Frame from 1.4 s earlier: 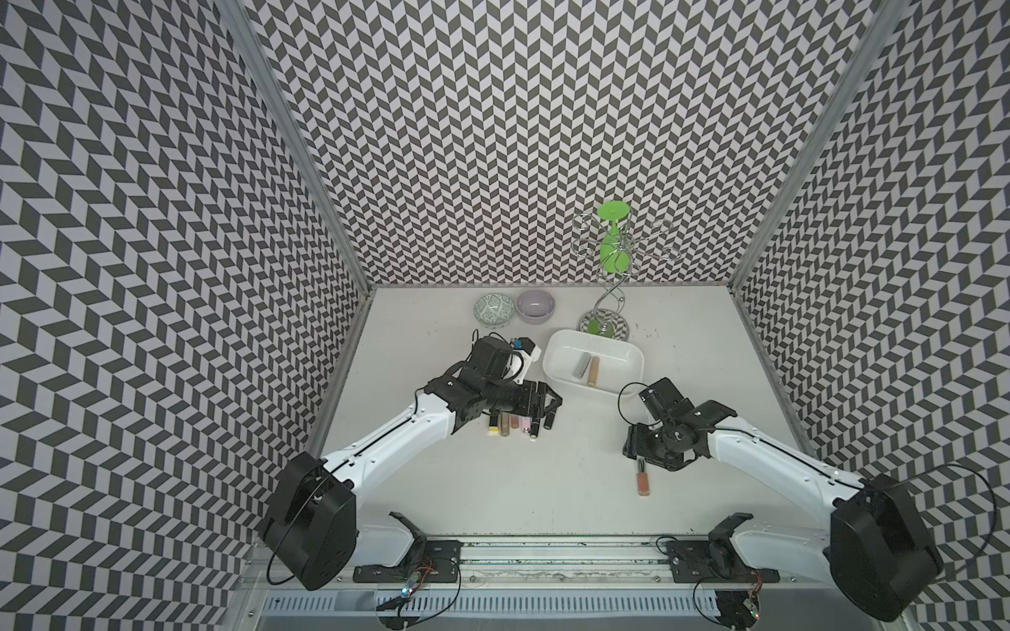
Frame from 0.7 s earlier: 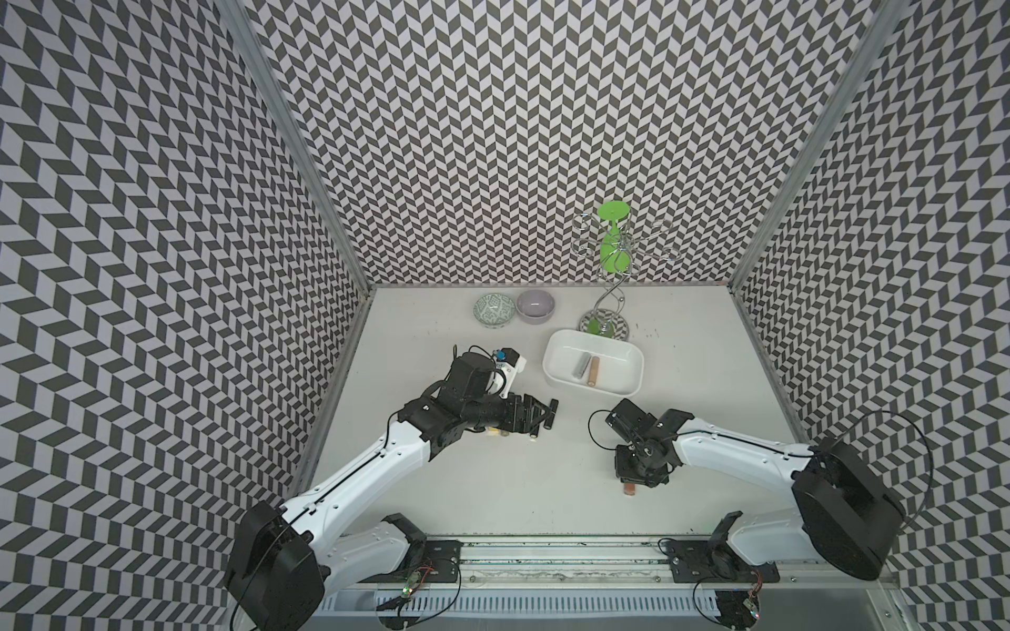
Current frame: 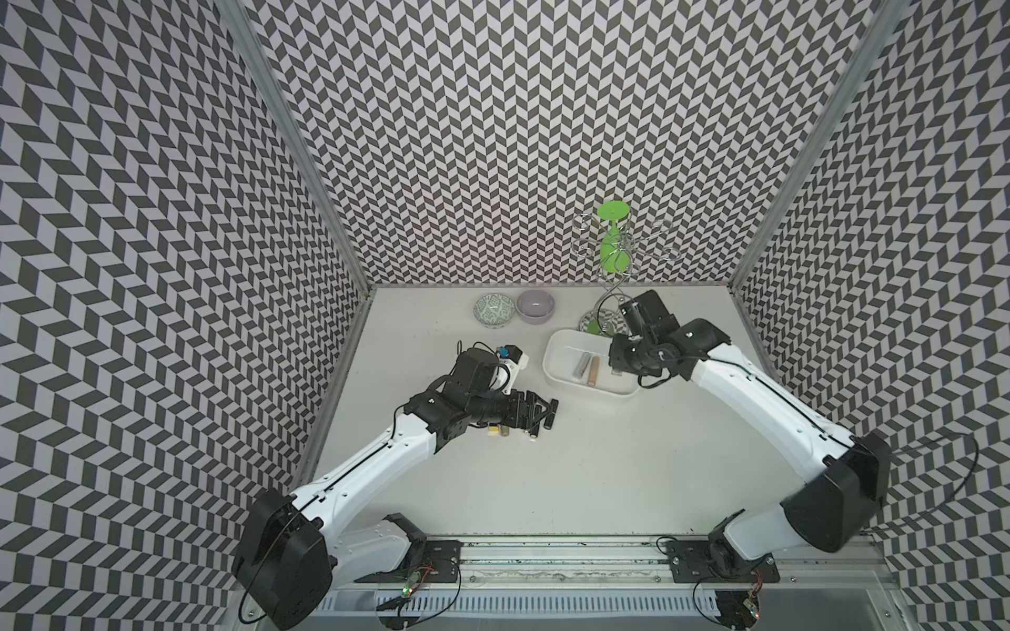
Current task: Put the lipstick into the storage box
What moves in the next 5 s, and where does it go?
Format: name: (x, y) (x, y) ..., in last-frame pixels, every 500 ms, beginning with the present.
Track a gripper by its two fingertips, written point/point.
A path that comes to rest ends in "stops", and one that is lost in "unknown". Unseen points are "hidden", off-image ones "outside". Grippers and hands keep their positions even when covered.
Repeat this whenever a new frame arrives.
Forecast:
coral lip gloss tube: (615, 361) (612, 365) (608, 369) (605, 371) (602, 370) (597, 369) stops
silver lipstick: (581, 364) (581, 364) (581, 364) (581, 364) (580, 364) (575, 363) (569, 361) (561, 358) stops
robot's left gripper: (528, 405)/(551, 409) (521, 390)/(544, 394) (517, 389)/(540, 394) (515, 394)/(539, 399) (516, 392)/(539, 397) (516, 394)/(539, 398) (509, 404)/(533, 407) (492, 383)/(518, 384) (491, 365)/(512, 366) (493, 367)/(508, 368) (498, 370)/(507, 371)
robot's right gripper: (614, 357)/(624, 360) (610, 347)/(619, 350) (601, 366)/(610, 368) (599, 370)/(608, 372) (596, 368)/(607, 372) (592, 365)/(604, 369) (591, 347)/(602, 350) (587, 361)/(604, 358) (608, 354)/(641, 342) (602, 354)/(635, 343) (600, 359)/(633, 347)

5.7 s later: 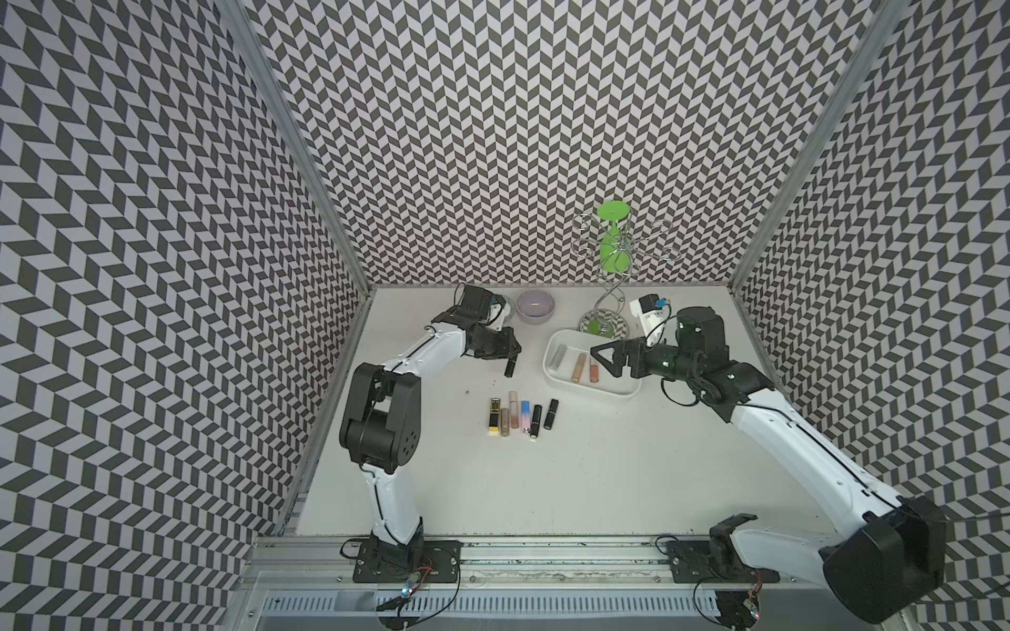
black lipstick: (511, 363) (538, 355) (549, 358) (549, 358) (552, 357) (569, 356) (604, 353) (611, 371) (608, 372) stops
robot's left gripper: (514, 351)/(520, 350) (542, 337)/(546, 335) (554, 340)/(558, 337) (554, 341)/(558, 339) (553, 341)/(558, 338) (541, 343)/(553, 337) (524, 360)/(542, 359) (522, 391)/(543, 395) stops
robot's right gripper: (591, 351)/(618, 346) (571, 364)/(586, 363) (544, 365)/(557, 365) (538, 360)/(546, 360) (542, 358)/(547, 358) (564, 352)/(569, 353) (597, 353)/(604, 355) (604, 371)/(612, 373) (601, 374)/(609, 375) (600, 371)/(607, 373) (593, 368)/(605, 371)

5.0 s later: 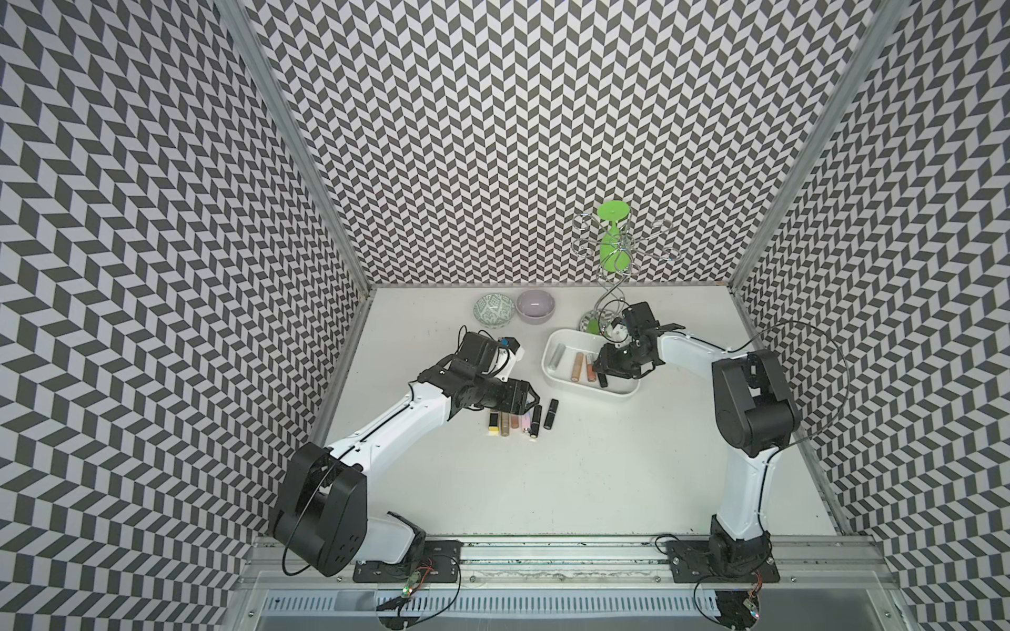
black lipstick: (551, 413) (551, 413) (551, 413) (551, 413) (551, 413) (551, 413) (551, 414) (551, 418) (553, 410) (562, 380) (574, 359)
robot's left gripper: (516, 396)/(539, 401) (515, 396)/(538, 400) (519, 410)/(541, 414) (548, 414)/(568, 421) (544, 409)/(562, 417) (549, 412)/(564, 420) (548, 414)/(562, 422) (548, 417)/(555, 421) (550, 421)/(557, 425) (552, 376)/(559, 378) (576, 366)/(580, 366)
robot's right gripper: (594, 368)/(606, 371) (587, 363)/(600, 367) (599, 342)/(615, 346) (612, 367)/(629, 370) (615, 378)/(632, 381) (615, 378)/(632, 381) (615, 380)/(631, 384) (614, 379)/(630, 382) (612, 371)/(628, 375) (606, 346)/(616, 352) (598, 342)/(601, 345)

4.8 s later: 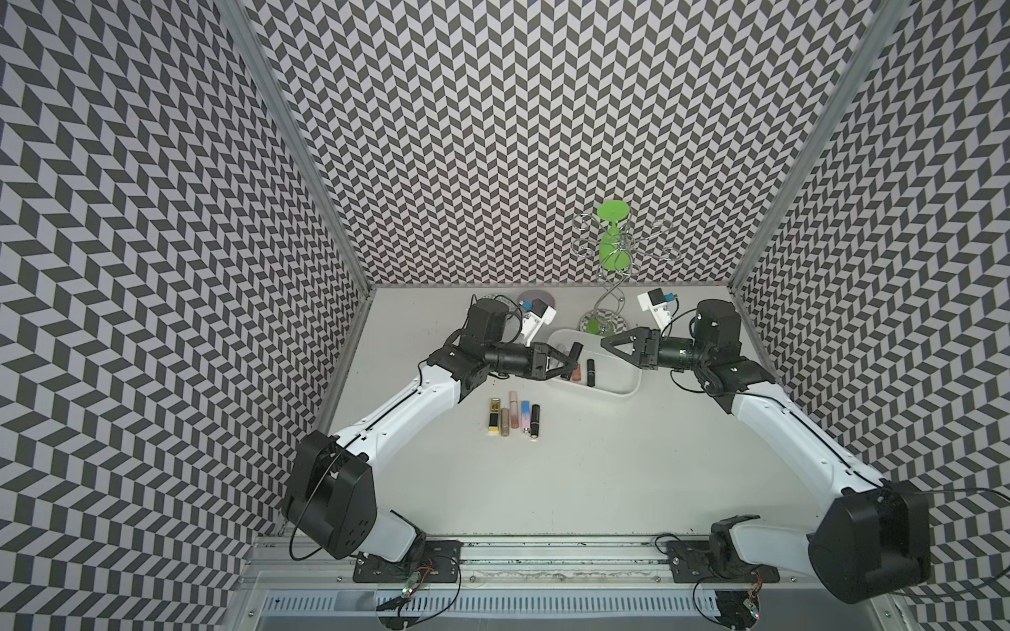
black lipstick: (571, 360) (578, 358) (579, 358) (579, 358) (579, 357) (588, 341) (600, 345) (605, 358) (604, 366) stops
robot's left gripper: (571, 365)/(576, 365) (580, 363)/(583, 363) (582, 362)/(584, 361) (583, 364)/(584, 363) (583, 362)/(585, 362) (559, 341)/(577, 340) (505, 363)/(539, 364) (492, 378)/(527, 380) stops
robot's right gripper: (601, 342)/(606, 347) (593, 345)/(594, 346) (582, 352)/(581, 352) (581, 348)/(581, 348) (581, 347)/(580, 347) (586, 326)/(588, 328) (597, 338)/(603, 340) (603, 351)/(610, 353) (602, 357)/(608, 359) (596, 358)/(605, 361) (595, 362)/(605, 366)

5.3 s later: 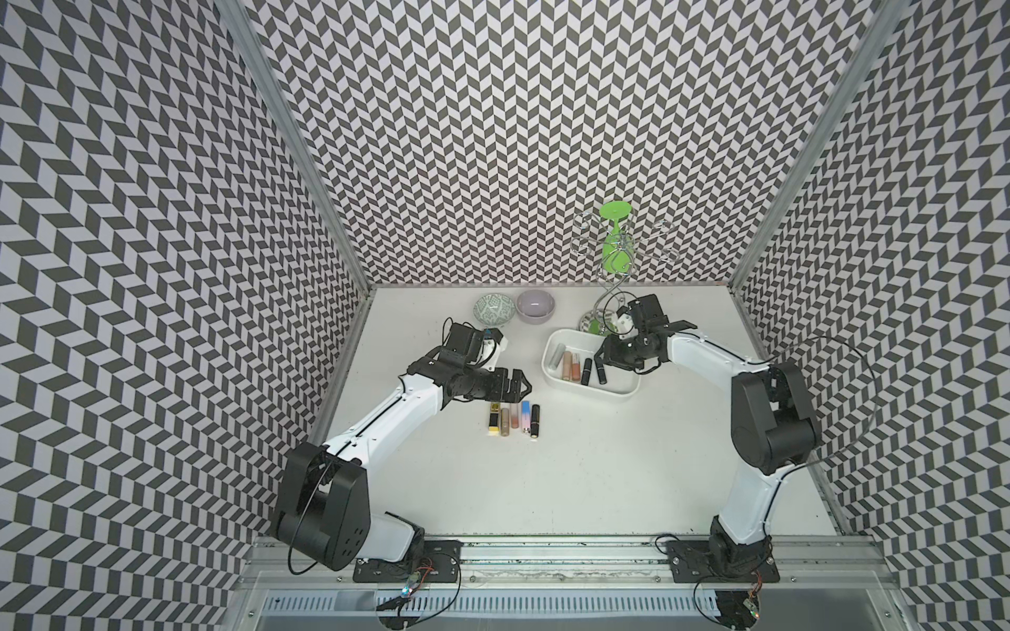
black and gold lipstick: (494, 416) (494, 416) (494, 416) (494, 416) (492, 419) (485, 422) (483, 419) (502, 394) (533, 364) (559, 360) (558, 358)
robot's left gripper: (497, 388)/(530, 389) (499, 404)/(527, 406) (477, 404)/(504, 404) (478, 404)/(503, 406) (477, 404)/(496, 406) (474, 412)/(492, 413) (479, 414)/(488, 415) (502, 382)/(510, 381) (541, 349)/(544, 347) (565, 345)/(566, 343) (567, 345)/(569, 343)
robot's right gripper: (594, 358)/(605, 361) (590, 366)/(602, 368) (595, 379)/(606, 381) (594, 379)/(606, 381) (593, 381)/(605, 383) (591, 384)/(603, 386) (591, 382)/(602, 385) (582, 375)/(592, 377) (573, 361)/(574, 362) (575, 362)/(572, 361) (567, 374)/(563, 372)

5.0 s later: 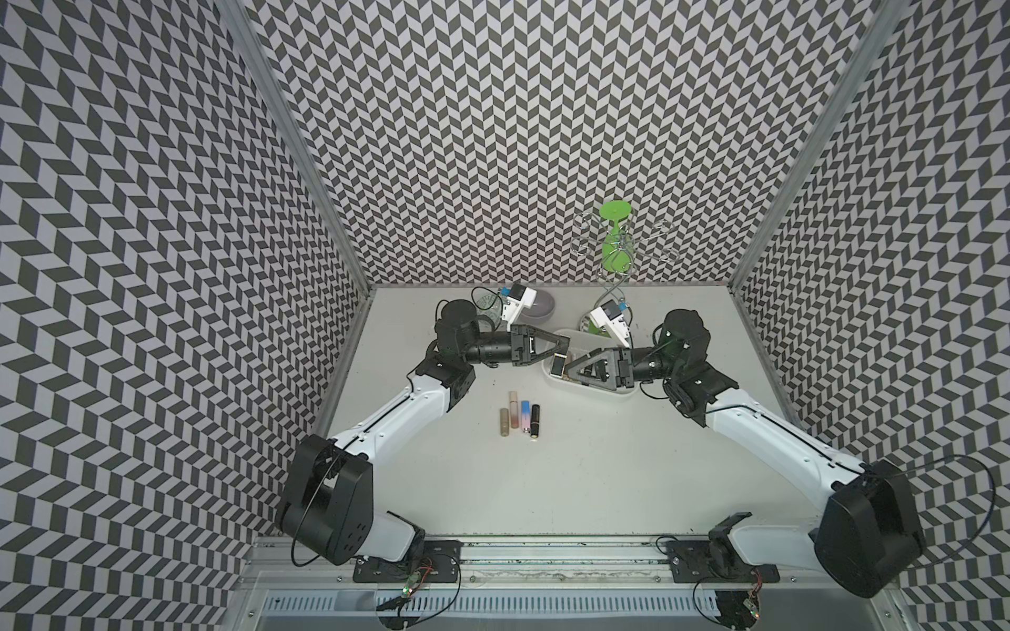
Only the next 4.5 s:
black and gold lipstick: (559, 358) (554, 355) (555, 354) (561, 358) (562, 358) (571, 356) (603, 347) (612, 357) (610, 365) (609, 369)
robot's left gripper: (567, 345)/(569, 343) (564, 341)/(565, 339) (566, 343)/(568, 342) (570, 346)/(572, 345) (571, 342)/(574, 340) (554, 339)/(566, 333) (497, 364)/(529, 360) (486, 383)/(519, 380) (480, 392)/(513, 387) (484, 401)/(508, 398)
robot's right gripper: (567, 374)/(563, 372) (559, 370)/(557, 369) (552, 364)/(557, 364) (551, 361)/(554, 362) (553, 359)/(553, 360) (562, 351)/(565, 352) (598, 355)/(606, 357) (606, 363)/(614, 364) stops

